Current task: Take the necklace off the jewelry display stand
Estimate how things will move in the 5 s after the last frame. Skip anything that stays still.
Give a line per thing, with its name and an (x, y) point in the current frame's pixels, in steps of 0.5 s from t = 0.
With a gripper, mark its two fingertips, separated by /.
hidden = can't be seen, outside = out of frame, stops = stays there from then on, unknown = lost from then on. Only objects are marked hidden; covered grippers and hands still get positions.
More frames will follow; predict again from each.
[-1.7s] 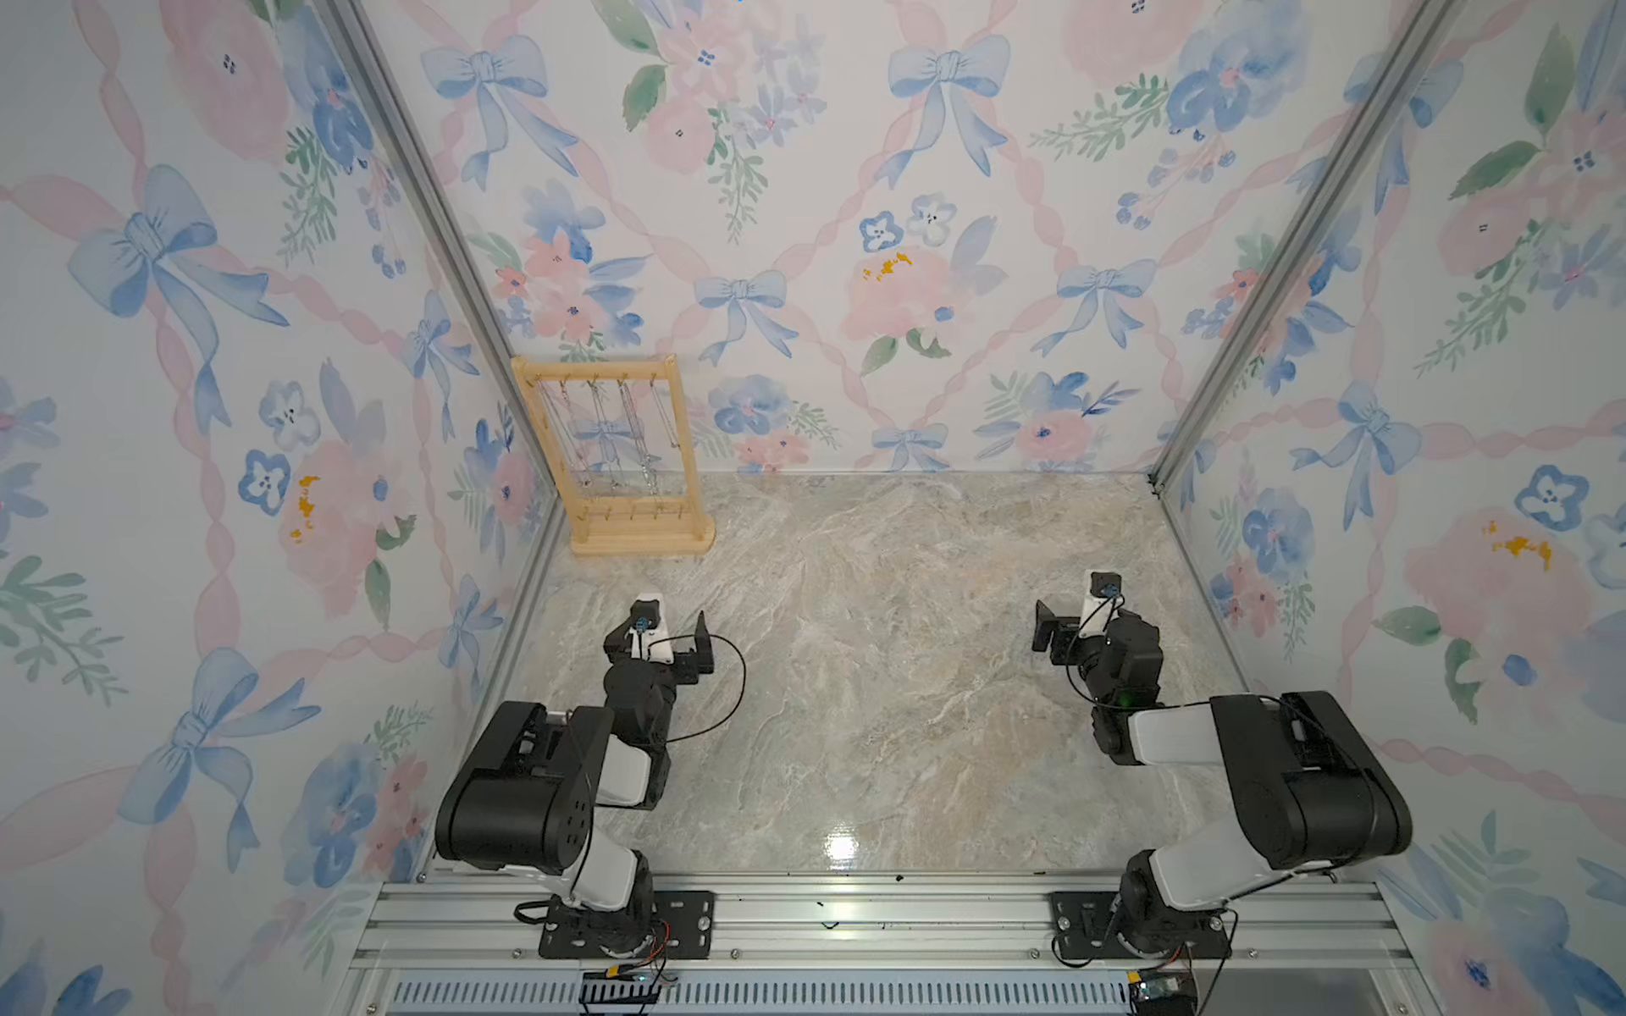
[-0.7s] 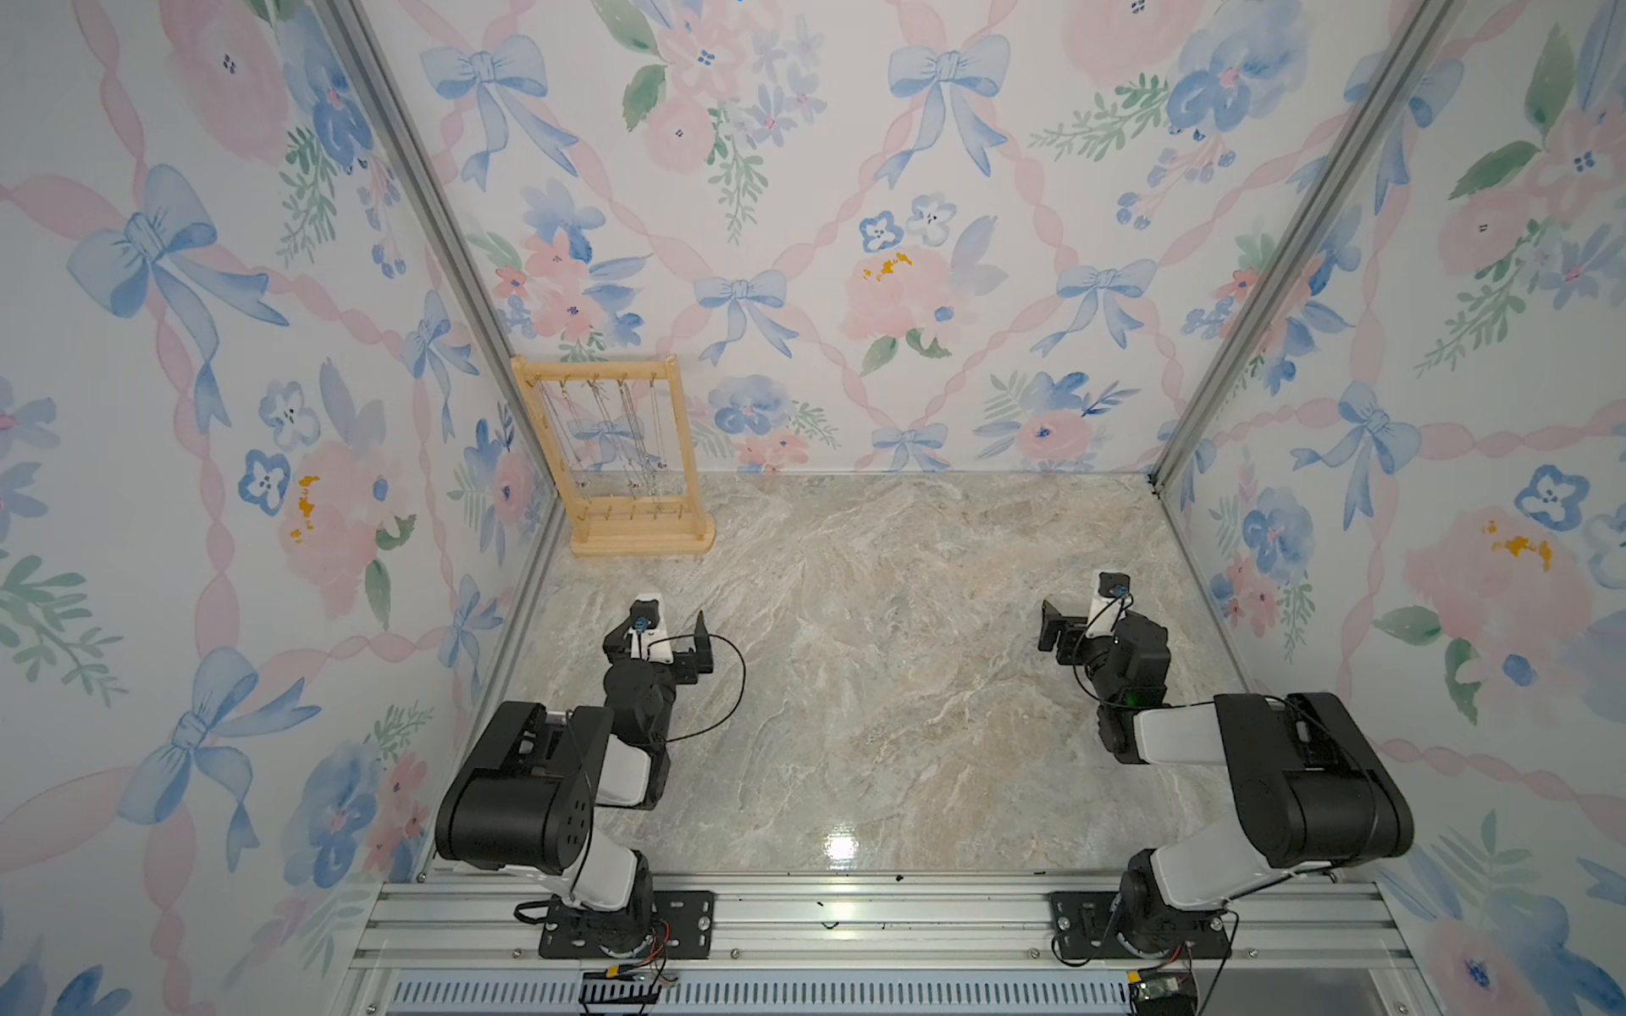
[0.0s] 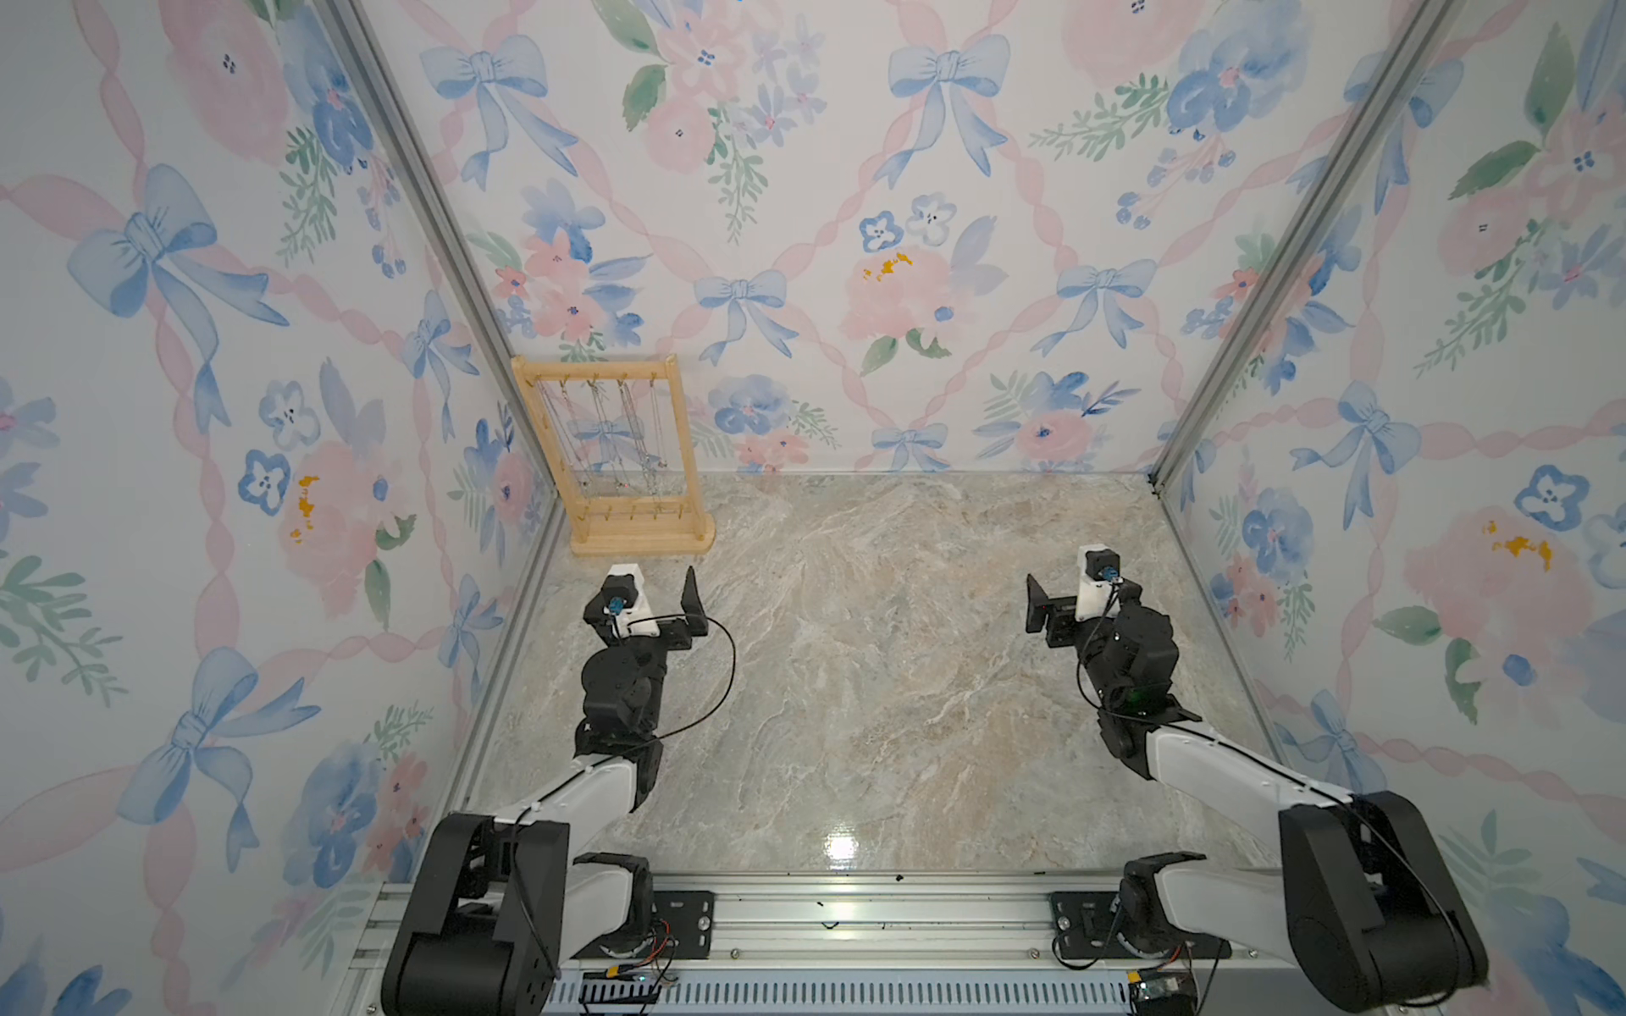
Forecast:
wooden jewelry display stand: (620, 462) (620, 462) (620, 462) (620, 462) (620, 462) (620, 462) (620, 462) (620, 462) (620, 462) (638, 461) (682, 459)
thin chain necklace: (660, 432) (660, 432) (660, 432) (660, 432) (660, 432) (660, 432) (660, 432) (660, 432) (660, 432) (681, 432) (729, 430)
robot's left gripper: (623, 573)/(692, 572) (595, 445)/(671, 447) (547, 538)/(603, 504) (545, 545)/(584, 517) (547, 562)/(574, 543) (545, 562)/(560, 550) (552, 552)/(561, 541) (556, 546)/(563, 537) (559, 543)/(565, 536) (589, 535)/(594, 529) (610, 537)/(616, 532)
robot's right gripper: (1030, 578)/(1096, 571) (1117, 551)/(1175, 580) (1093, 559)/(1141, 592) (947, 569)/(1003, 567) (873, 627)/(918, 609) (871, 639)/(914, 619) (864, 646)/(906, 625) stops

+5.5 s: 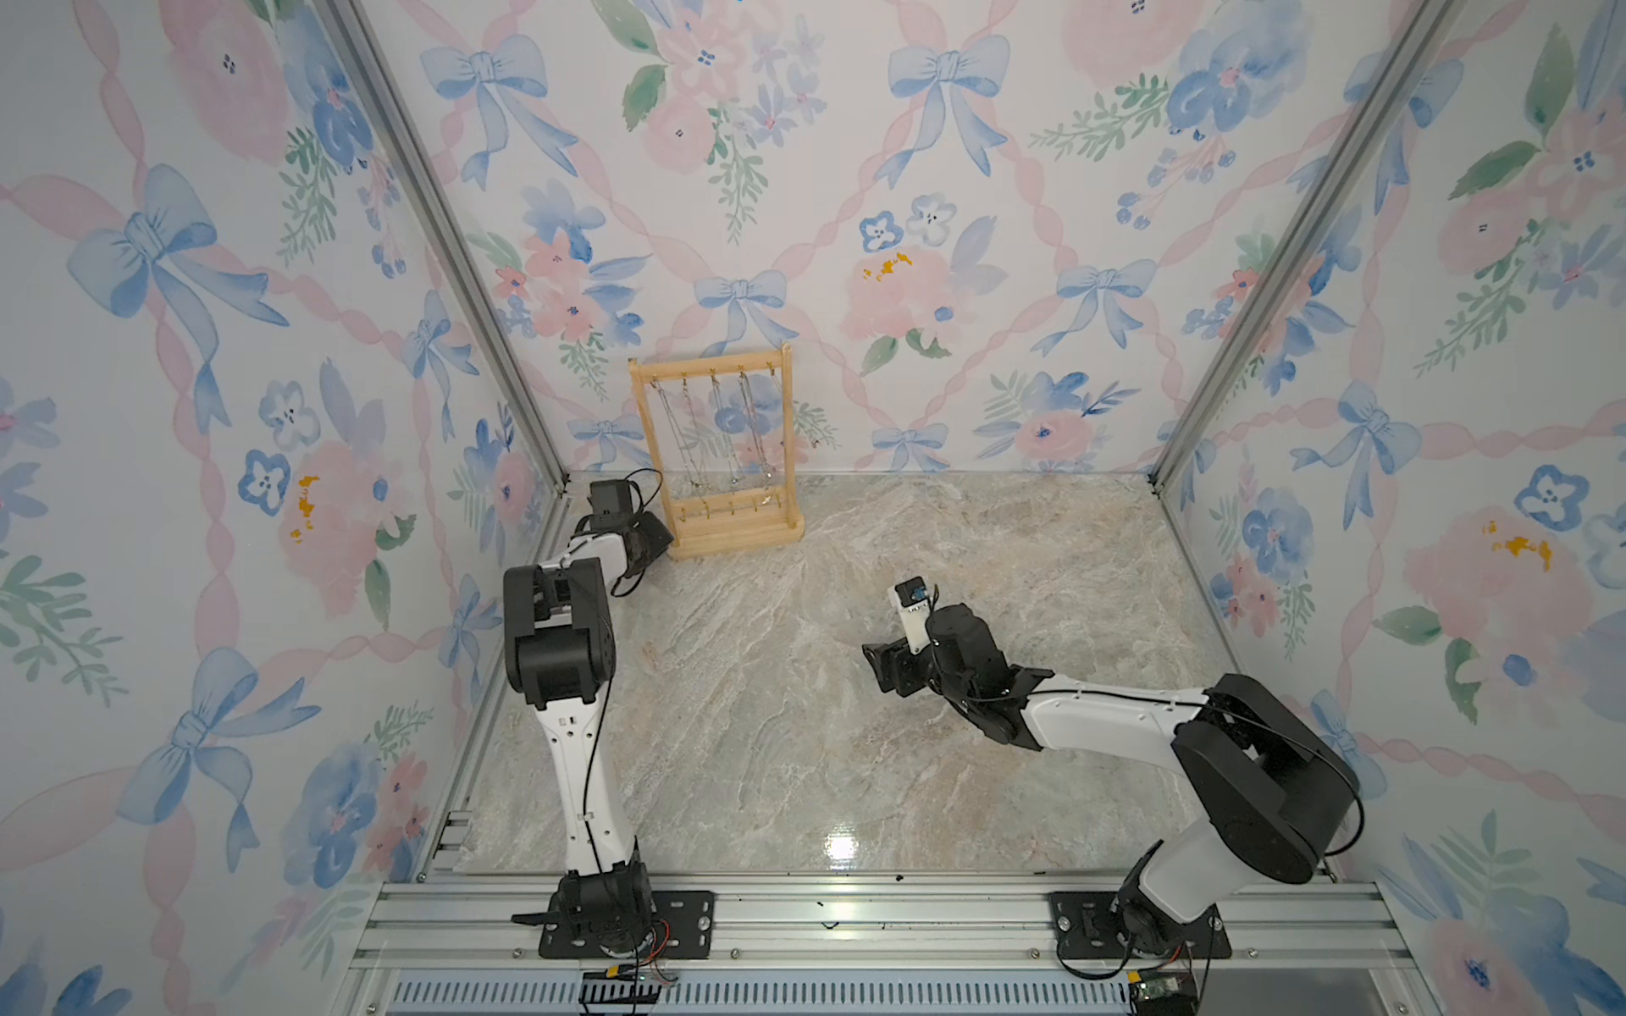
wooden jewelry display stand: (721, 457) (736, 456) (749, 456) (762, 455) (762, 453) (762, 452) (761, 452) (758, 454) (762, 460) (772, 468) (799, 483)
thin chain necklace: (772, 424) (786, 423) (798, 421) (810, 419) (810, 419) (810, 419) (809, 419) (806, 421) (810, 432) (821, 445) (851, 460)
robot's left gripper: (654, 545)/(661, 540) (690, 551)/(702, 543) (678, 525)/(705, 510) (685, 480)/(711, 469) (680, 451)/(704, 443) (679, 444)/(707, 437) (674, 446)/(704, 441) (681, 432)/(700, 430) (685, 431)/(699, 429) (702, 432)/(714, 431) (724, 448)/(736, 447)

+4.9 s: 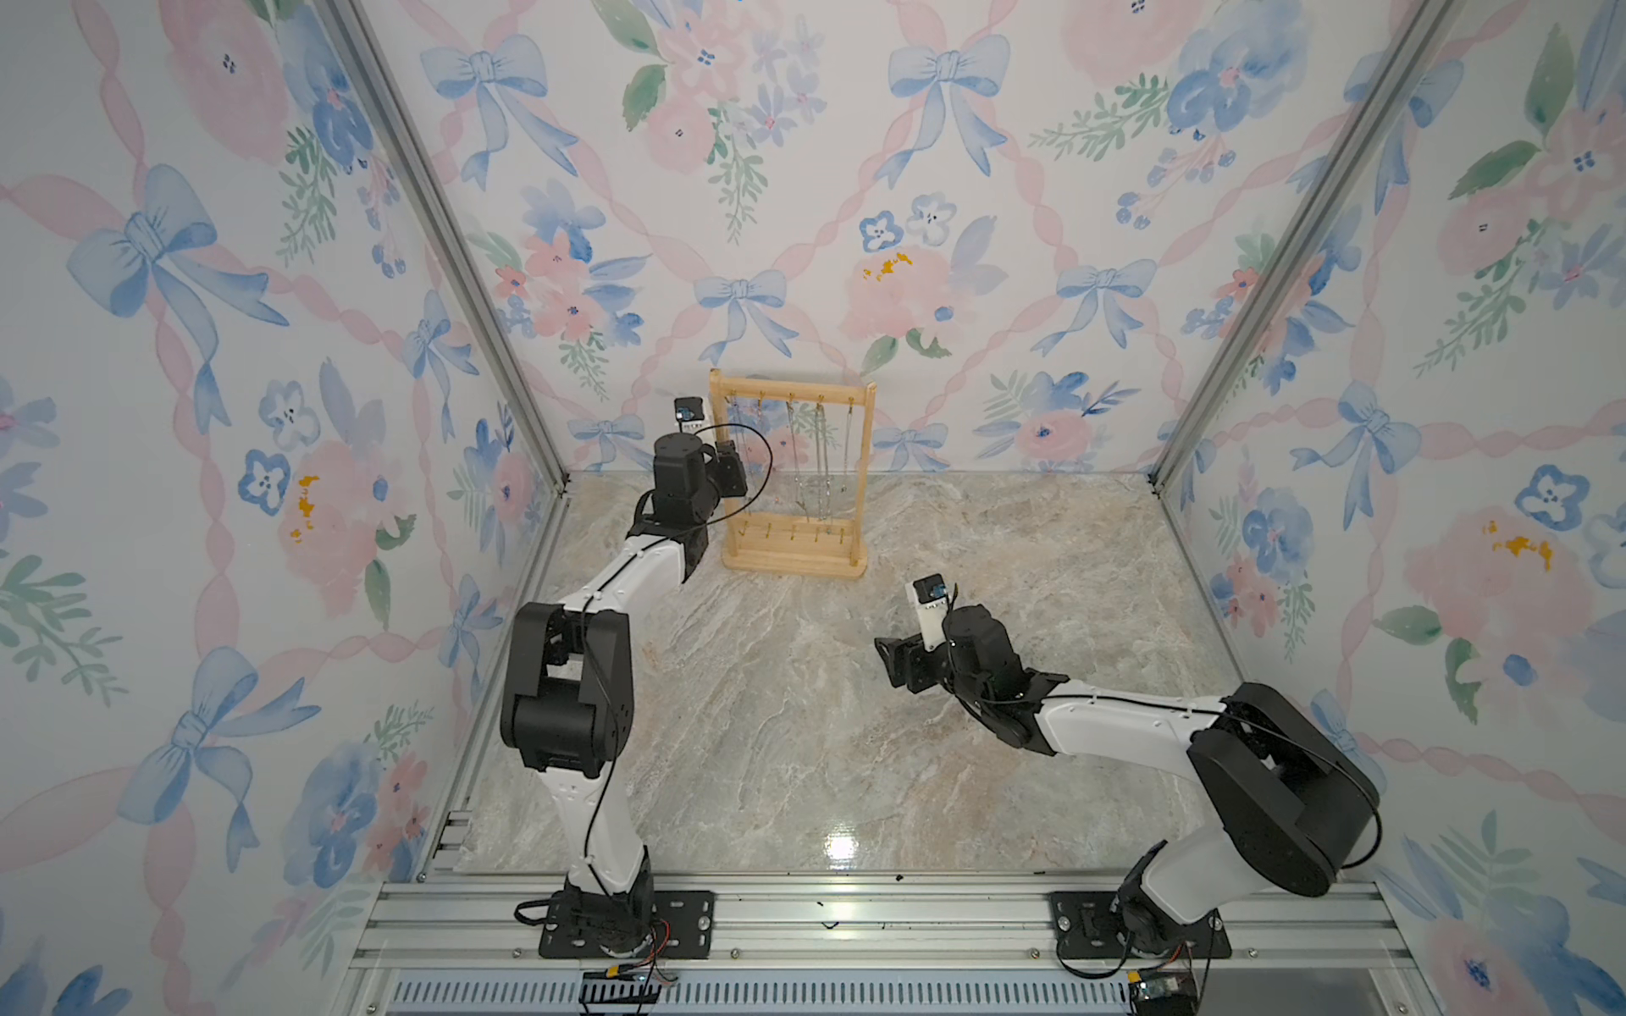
wooden jewelry display stand: (793, 480) (826, 495) (858, 502) (881, 507) stops
thin chain necklace: (844, 457) (879, 470) (914, 480) (937, 483) stops
robot's left gripper: (721, 445)/(733, 444) (751, 460)/(763, 460) (783, 470)/(796, 468) (805, 478)/(818, 476) (810, 480)/(830, 476) (804, 479)/(835, 474) (784, 485)/(836, 482) (762, 501)/(833, 518) (752, 560)/(819, 581) (753, 567)/(820, 586) (755, 575)/(821, 594)
robot's right gripper: (876, 642)/(919, 625) (881, 638)/(924, 623) (896, 629)/(940, 618) (902, 624)/(947, 614) (904, 623)/(948, 614) (904, 623)/(948, 614) (905, 623)/(948, 613) (923, 624)/(968, 617) (952, 613)/(998, 612) (984, 579)/(1022, 578) (998, 501)/(1020, 502)

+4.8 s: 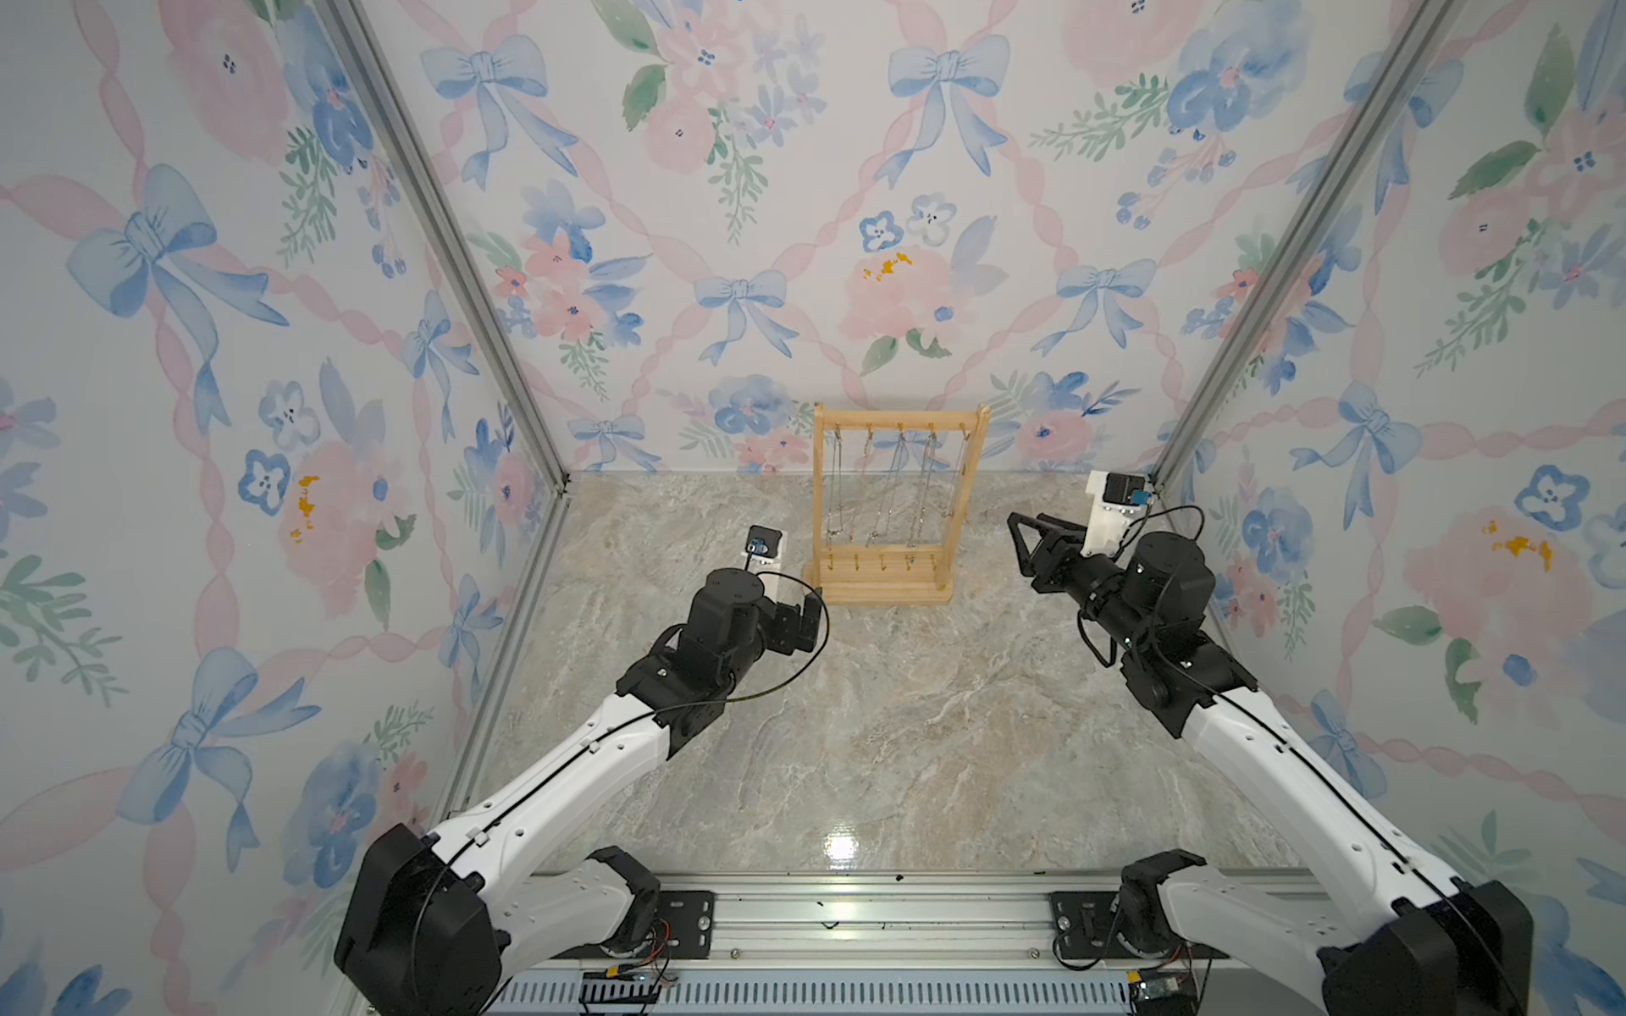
robot's right gripper: (1010, 518)/(1036, 520) (976, 476)/(993, 477) (948, 456)/(962, 458) (948, 463)/(962, 464) (962, 462)/(977, 463) (956, 449)/(971, 450) (954, 449)/(963, 449) (957, 450)/(959, 450) (956, 448)/(957, 448) (953, 447)/(954, 448) (964, 431)/(964, 431)

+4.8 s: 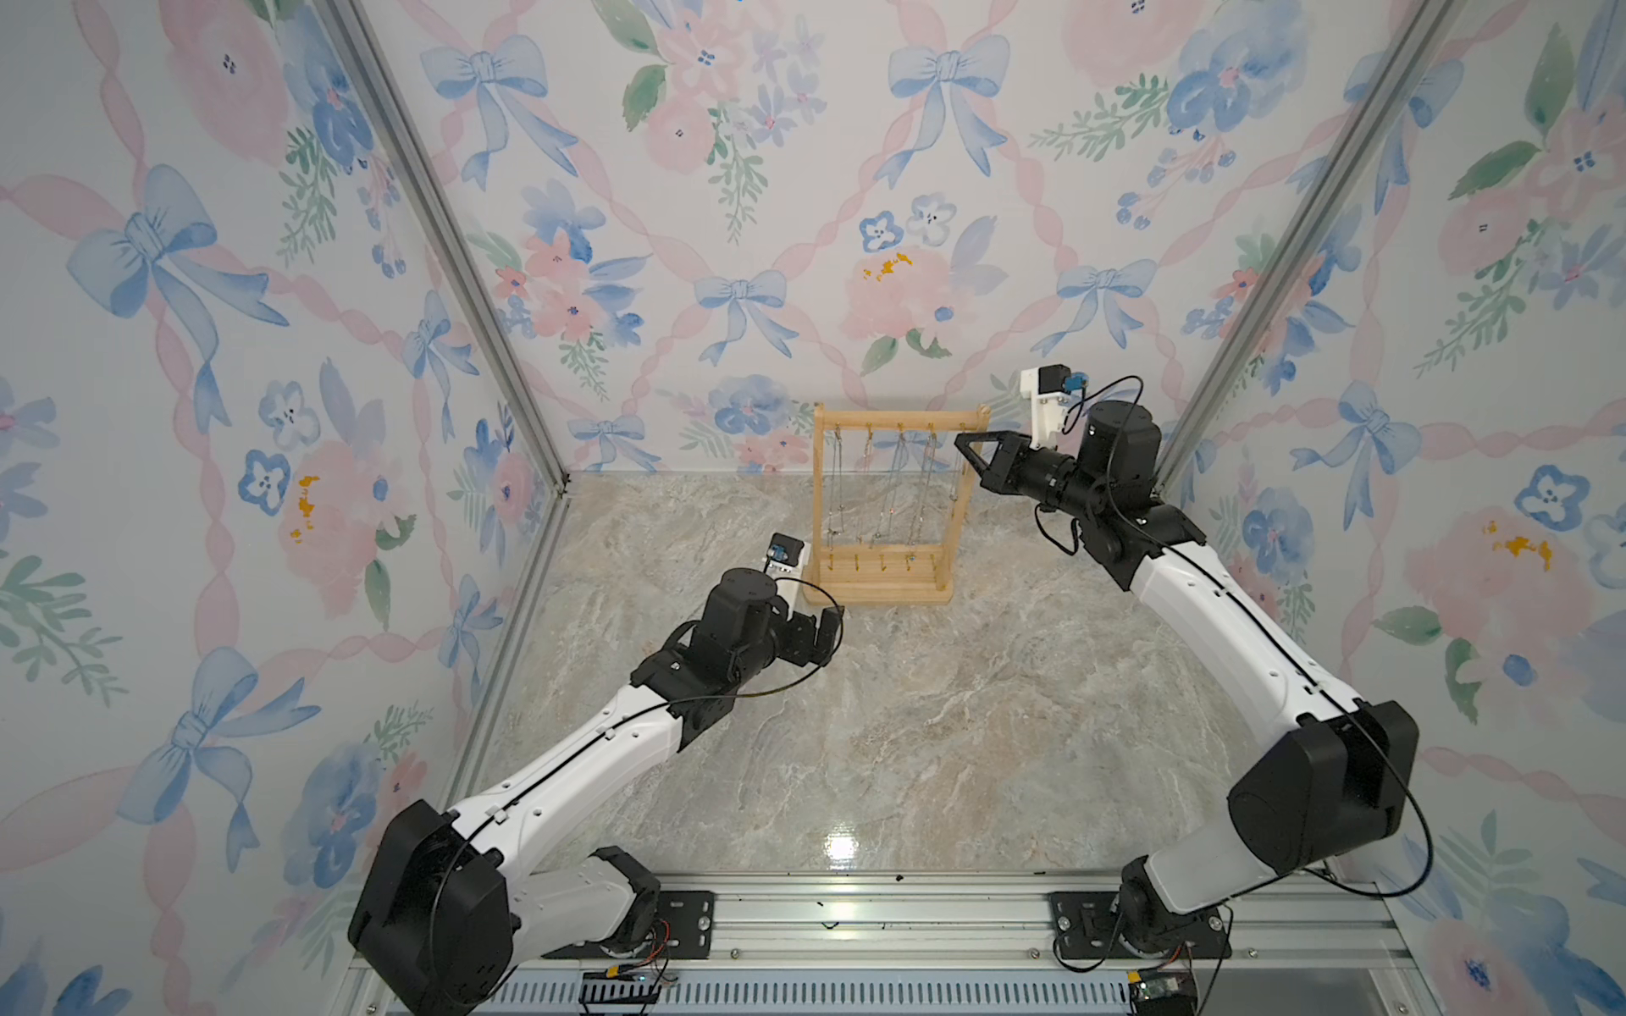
thin chain necklace: (945, 488) (927, 505) (908, 523) (890, 554) (874, 605) (881, 634) (888, 652) (892, 658) (896, 659) (896, 670) (855, 705)
robot's left gripper: (779, 587)/(841, 610) (777, 586)/(839, 609) (781, 576)/(843, 606) (797, 581)/(847, 615) (823, 629)/(861, 662) (863, 653)/(892, 680) (886, 643)/(914, 672) (903, 622)/(924, 645) (930, 631)/(933, 634) (927, 650)/(928, 651) (861, 700)/(862, 700)
robot's right gripper: (959, 438)/(960, 439) (968, 426)/(969, 427) (947, 439)/(948, 439) (888, 507)/(888, 506) (876, 555)/(876, 554) (884, 590)/(885, 590) (892, 608)/(892, 607) (898, 611)/(899, 611) (906, 616)/(907, 615) (911, 624)/(912, 624) (857, 669)/(858, 668)

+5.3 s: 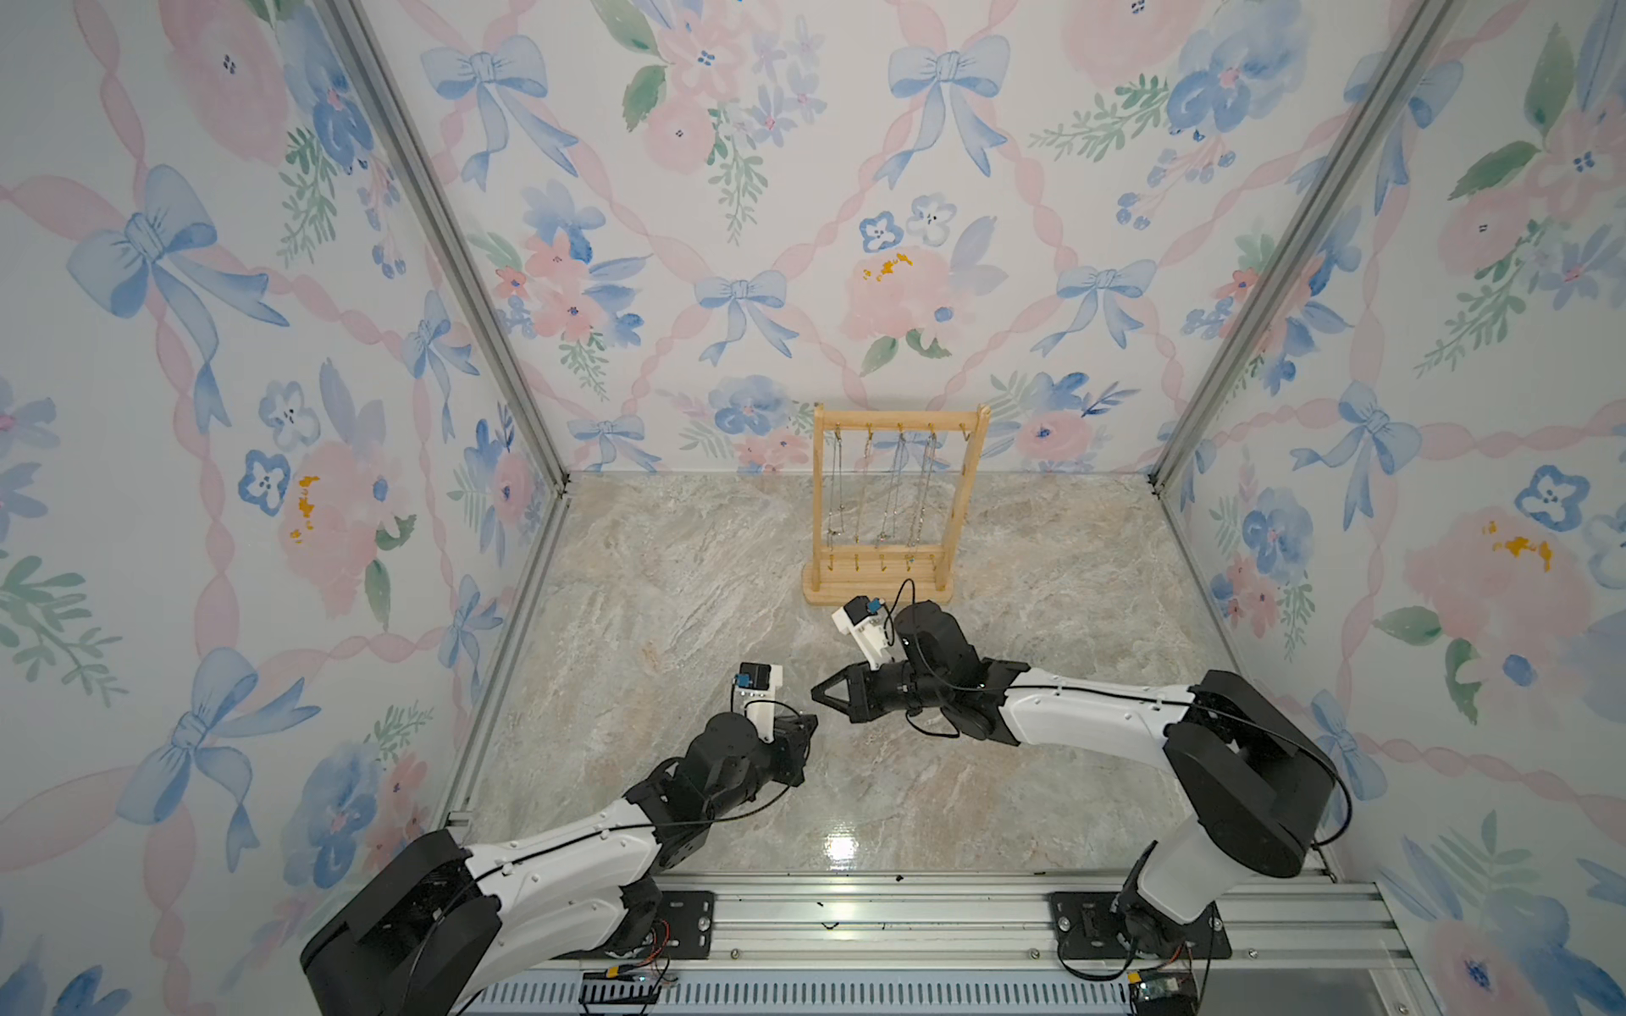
thin chain necklace: (810, 729) (757, 742) (755, 741) (752, 739) (752, 739) hidden hidden hidden hidden hidden hidden
robot's left gripper: (814, 720)/(816, 720) (764, 739)/(765, 739) (752, 746)/(754, 746) (749, 748)/(754, 748) (747, 750)/(757, 747) (768, 727)/(769, 727) (762, 743)/(763, 743) (759, 745)/(761, 745) (754, 750)/(756, 750) stops
robot's right gripper: (815, 692)/(815, 692) (758, 706)/(759, 706) (748, 711)/(749, 711) (749, 704)/(750, 704) (750, 698)/(751, 698) (751, 697)/(752, 697) stops

